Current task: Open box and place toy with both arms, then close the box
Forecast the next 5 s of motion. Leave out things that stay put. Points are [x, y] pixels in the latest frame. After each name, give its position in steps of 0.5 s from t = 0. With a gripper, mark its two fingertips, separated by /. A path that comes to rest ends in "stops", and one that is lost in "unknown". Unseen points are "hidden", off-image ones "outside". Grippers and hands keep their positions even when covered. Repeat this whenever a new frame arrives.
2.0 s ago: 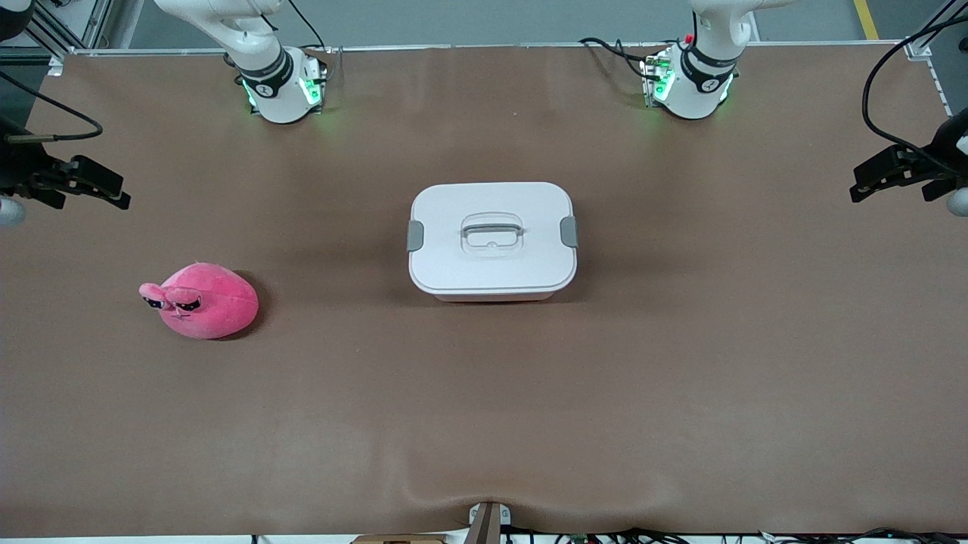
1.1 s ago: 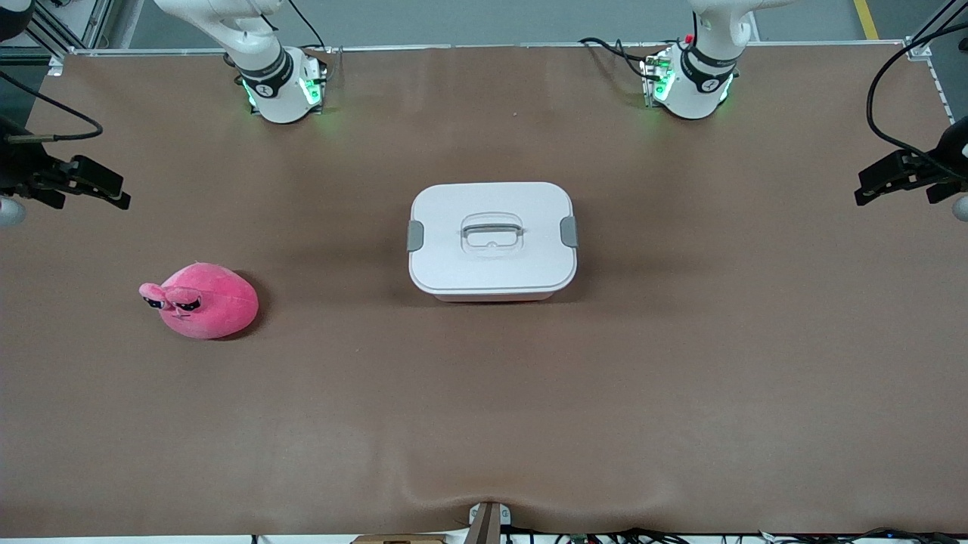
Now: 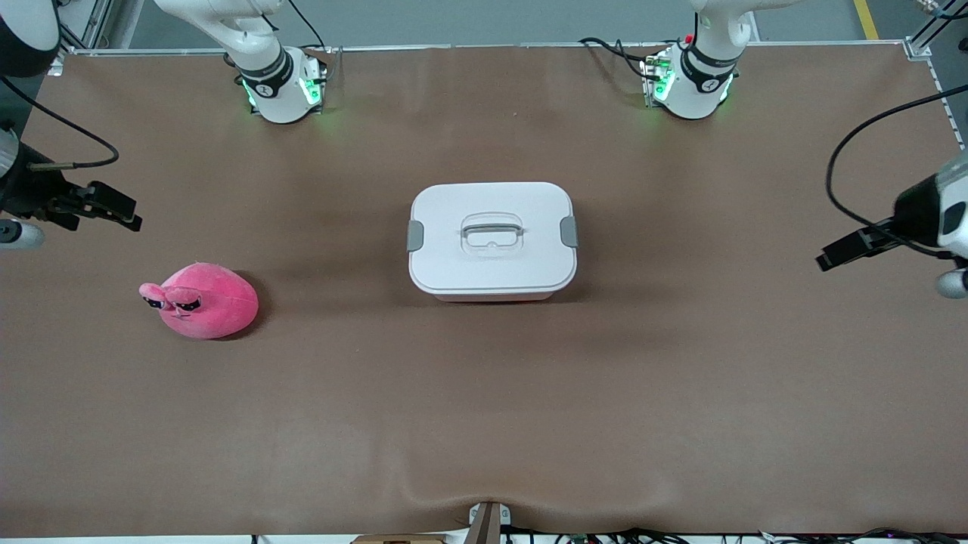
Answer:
pink plush toy: [203, 301] [203, 301] [203, 301] [203, 301] [203, 301] [203, 301] [203, 301] [208, 300] [213, 300] [202, 318] [186, 338]
robot's left gripper: [822, 265]/[874, 247] [716, 265]/[760, 235] [669, 266]/[703, 226] [609, 265]/[634, 220] [570, 261]/[590, 215] [550, 260]/[564, 213] [516, 253]/[525, 208] [496, 247]/[499, 204] [494, 253]/[493, 212] [489, 239]/[489, 224] [489, 234]/[489, 231]
robot's right gripper: [79, 225]/[137, 226] [90, 248]/[145, 244] [98, 287]/[153, 271] [114, 317]/[163, 292] [131, 317]/[177, 293] [152, 314]/[194, 289] [167, 306]/[204, 283] [193, 291]/[204, 284] [190, 295]/[195, 291] [173, 307]/[179, 302] [155, 323]/[159, 316]

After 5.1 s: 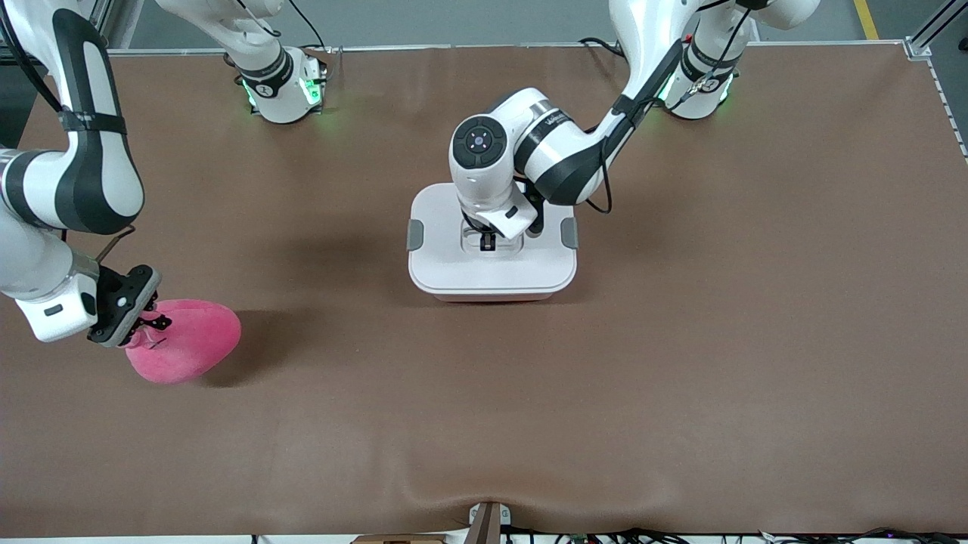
pink plush toy: [183, 342] [187, 338] [207, 333] [296, 315] [381, 264] [393, 224] [404, 223] [421, 218] [445, 223] [469, 235] [492, 246]
white box lid with handle: [492, 237] [494, 240] [504, 246] [545, 270] [599, 299] [632, 314] [664, 326] [683, 333] stops
robot's left gripper: [489, 234]/[489, 231] [488, 231]/[488, 228] [502, 241]/[502, 238] [543, 264]/[542, 261] [598, 297]/[598, 293] [633, 312]/[633, 308] [667, 323]/[667, 320] [686, 330]/[687, 327] stops
robot's right gripper: [152, 325]/[156, 318] [154, 331]/[156, 324] [180, 316]/[179, 309] [289, 290]/[284, 284] [378, 229]/[371, 225] [399, 179]/[392, 174] [411, 189]/[405, 183] [425, 184]/[420, 179] [448, 193]/[418, 166] [437, 197]/[402, 162] [387, 234]/[361, 192]

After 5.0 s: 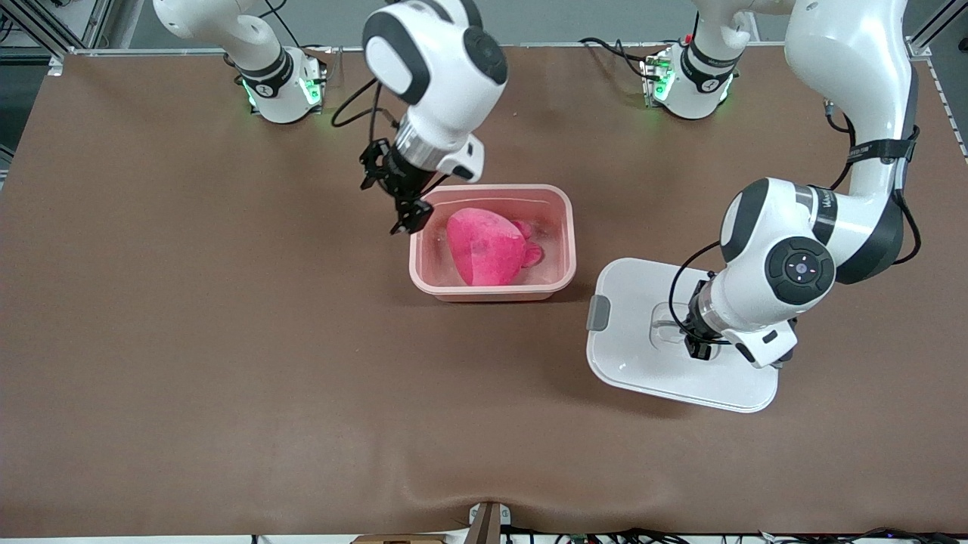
white box lid with handle: [685, 334] [657, 326] [630, 318] [600, 306] [569, 288] [540, 271] [517, 256] [497, 244] stops
robot's left gripper: [686, 331]/[686, 328] [679, 331]/[679, 327] [635, 318]/[636, 315] [602, 304]/[602, 300] [567, 285]/[567, 281] [536, 265]/[536, 261] [514, 248]/[514, 245] [494, 240]/[494, 237] [488, 235]/[488, 232] stops
robot's right gripper: [392, 231]/[365, 189] [289, 277]/[289, 227] [182, 293]/[214, 248] [132, 277]/[183, 248] [115, 238]/[171, 224] [96, 216]/[154, 208] [93, 198]/[149, 198] [80, 188]/[138, 187] [74, 179]/[133, 174] stops

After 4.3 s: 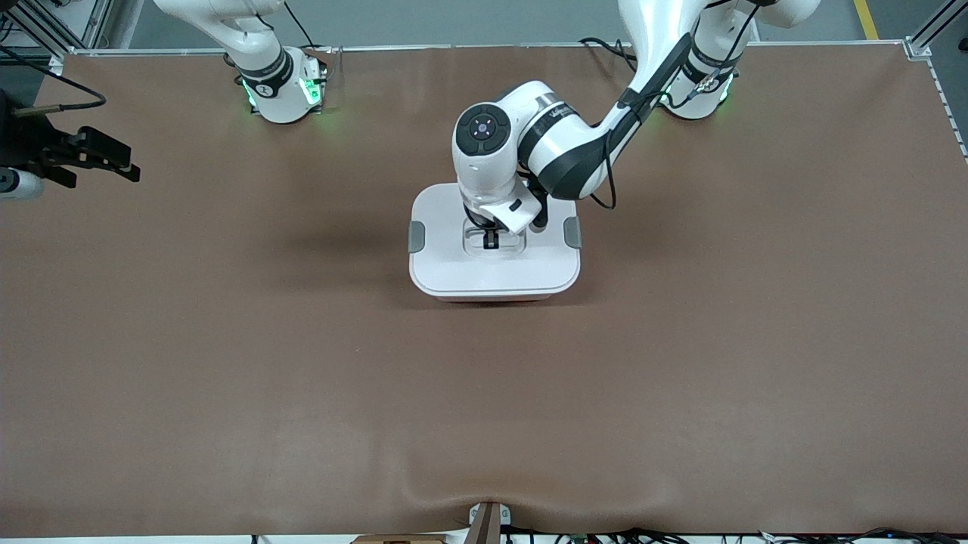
robot's left gripper: [492, 234]/[492, 231] [490, 231]/[490, 228] [490, 235]/[490, 232] [490, 236]/[489, 233] [491, 247]/[490, 224] [517, 262]/[520, 219] [572, 295]/[580, 249] [634, 325]/[648, 279] [710, 346]/[731, 302] [754, 338]/[788, 301] [807, 302]/[854, 273]

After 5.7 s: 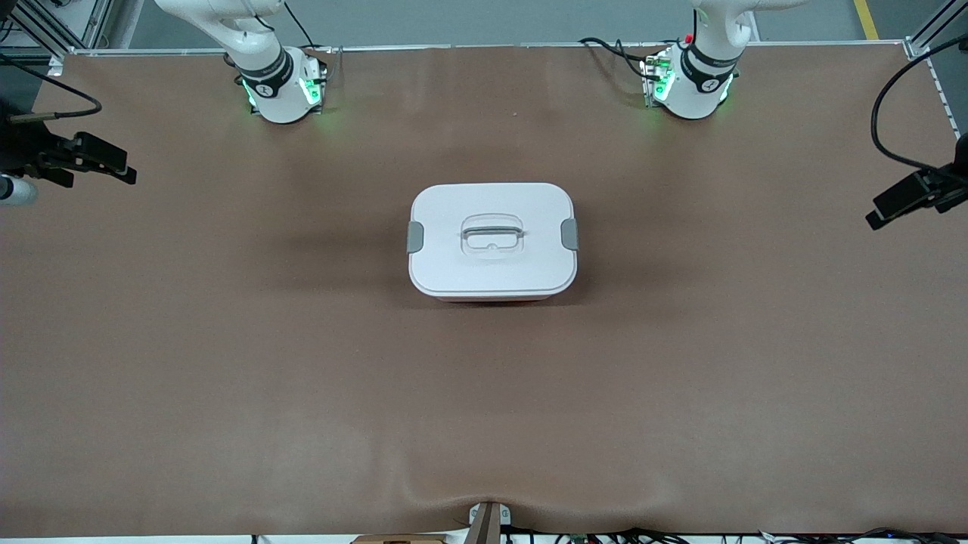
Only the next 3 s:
robot's left gripper: [873, 223]/[934, 208] [884, 184]/[951, 174] [886, 167]/[957, 165] [876, 168]/[945, 167] [870, 172]/[939, 171] stops

